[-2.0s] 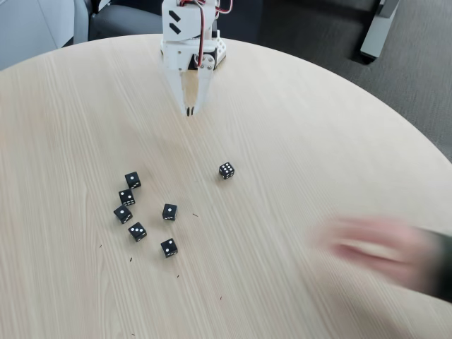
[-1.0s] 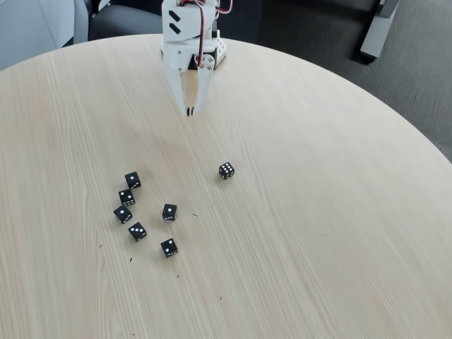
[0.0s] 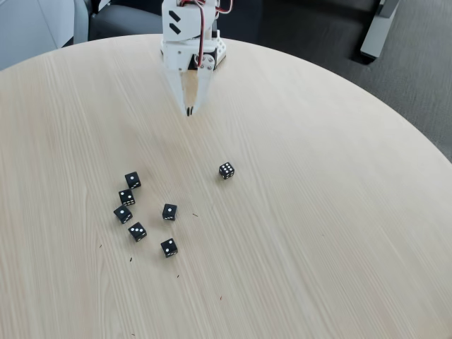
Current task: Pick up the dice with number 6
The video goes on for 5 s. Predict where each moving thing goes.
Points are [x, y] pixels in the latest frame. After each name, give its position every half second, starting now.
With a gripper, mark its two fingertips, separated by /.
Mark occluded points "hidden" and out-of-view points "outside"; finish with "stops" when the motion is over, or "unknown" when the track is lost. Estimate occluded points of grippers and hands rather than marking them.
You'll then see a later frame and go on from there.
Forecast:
white robot gripper: [187, 115]/[191, 114] [186, 112]/[191, 111] [184, 125]/[189, 124] [238, 144]/[243, 144] [231, 150]/[237, 151] [224, 156]/[234, 158] [216, 157]/[237, 163] [217, 158]/[244, 162] [209, 159]/[238, 165] [202, 160]/[232, 167] [203, 157]/[233, 165]

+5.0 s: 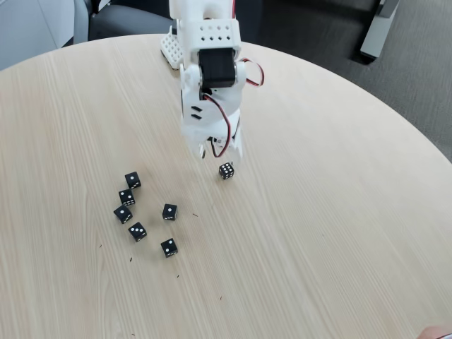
black die with six pips on top: [227, 171] [227, 171] [227, 171] [227, 171] [225, 171] [225, 171] [232, 169] [238, 170] stops
white robot gripper: [203, 157]/[233, 165] [202, 154]/[232, 161] [204, 164]/[234, 170] [205, 173]/[237, 178] [204, 173]/[233, 180] [207, 173]/[235, 181] [223, 169]/[251, 177] [228, 169]/[248, 174] [228, 169]/[244, 172] stops

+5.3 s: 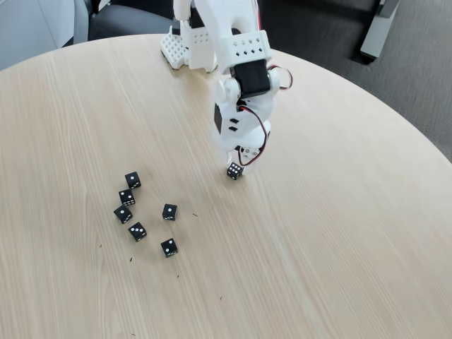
black die with six pips on top: [235, 171] [254, 151] [249, 56] [240, 62] [227, 71] [217, 95] [211, 110] stops
white robot gripper: [228, 167]/[243, 174] [245, 150]/[263, 155] [239, 60]/[261, 57] [230, 67]/[250, 64] [218, 76]/[237, 73] [209, 98]/[226, 96] [203, 112]/[219, 111] stops

